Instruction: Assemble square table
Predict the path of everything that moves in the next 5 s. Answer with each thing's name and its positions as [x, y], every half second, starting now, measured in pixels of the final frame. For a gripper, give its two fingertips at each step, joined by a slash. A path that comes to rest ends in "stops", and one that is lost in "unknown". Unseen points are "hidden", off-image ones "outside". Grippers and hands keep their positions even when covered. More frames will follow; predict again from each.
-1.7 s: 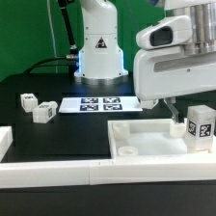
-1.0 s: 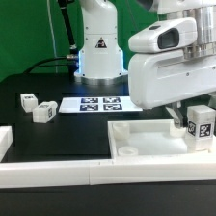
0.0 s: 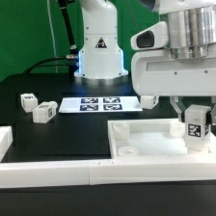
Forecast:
gripper: [190, 122]/[208, 123] [198, 121]/[209, 125] [182, 120]/outside [178, 122]/outside [180, 127]/outside [190, 124]/[207, 122] [188, 124]/[207, 123] [189, 122]/[204, 125] [195, 121]/[204, 126] [204, 120]/[203, 126] [203, 115]/[212, 128]

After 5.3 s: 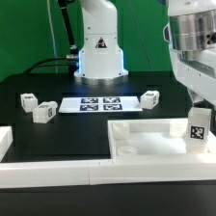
gripper: [201, 113]/outside [185, 116]/outside [182, 121]/outside [191, 122]/[214, 125] [192, 122]/[206, 126] [199, 121]/[202, 127] [200, 121]/[199, 128] [204, 110]/[205, 120] [204, 93]/[207, 100] [203, 92]/[209, 99] [199, 83]/outside

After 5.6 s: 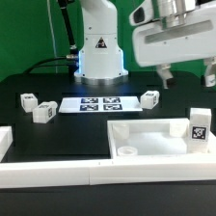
white table leg with markers: [150, 100] [150, 100] [150, 100] [150, 100] [150, 100] [150, 100] [150, 100] [150, 100] [149, 100] [149, 100] [145, 83]
gripper: [176, 87]/[207, 85] [148, 91]/[180, 89] [135, 89]/[163, 89] [125, 90]/[152, 91] [128, 94]/[153, 97] [134, 94]/[158, 98] [133, 95]/[157, 98] [136, 99]/[158, 102] [138, 99]/[154, 102] [141, 100]/[151, 101] [131, 86]/[142, 87]

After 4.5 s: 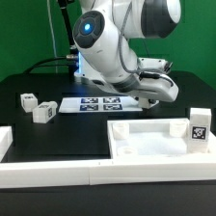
white table leg with markers: [149, 100] [145, 83] [140, 66] [130, 57] [126, 57] [136, 62] [138, 71] [129, 88] [122, 97] [121, 106] [124, 116]
gripper: [141, 100]/[151, 101] [131, 86]/[142, 87] [131, 60]/[143, 59] [120, 56]/[134, 55] [118, 48]/[133, 47] [117, 52]/[135, 51] [130, 53]/[148, 51] [117, 72]/[136, 72] [115, 78]/[135, 78] [111, 82]/[131, 83] [120, 103]/[139, 104]

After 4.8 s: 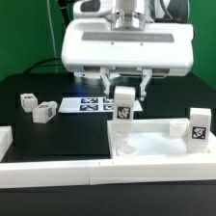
white table leg with markers: [123, 113] [126, 119] [129, 126] [131, 131] [132, 131] [131, 131] [128, 131] [126, 131] [124, 132] stops
gripper: [117, 100]/[136, 100] [120, 105]/[139, 105] [120, 109]/[140, 110] [110, 108]/[149, 110] [108, 108]/[152, 111] [106, 108]/[149, 111] [101, 99]/[146, 97] [106, 94]/[151, 91] [98, 111]/[141, 105] [101, 129]/[143, 127] [107, 127]/[134, 126]

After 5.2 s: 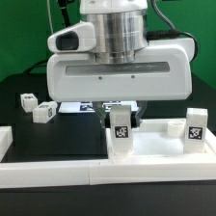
white table leg with markers: [196, 132] [200, 132] [200, 132] [200, 132] [200, 132] [200, 132] [199, 132] [196, 132] [198, 132] [200, 132] [200, 132]
white table leg with markers: [121, 131] [126, 131] [126, 131] [126, 131] [125, 131] [125, 131] [123, 131] [120, 131] [124, 131] [128, 131] [128, 131]
gripper: [111, 127]/[130, 126] [116, 126]/[133, 128] [121, 125]/[128, 130] [117, 122]/[133, 129] [112, 122]/[148, 128] [93, 123]/[134, 120] [101, 125]/[134, 122] [109, 124]/[127, 123] [122, 123]/[136, 126] [127, 123]/[134, 128] [117, 118]/[147, 126]

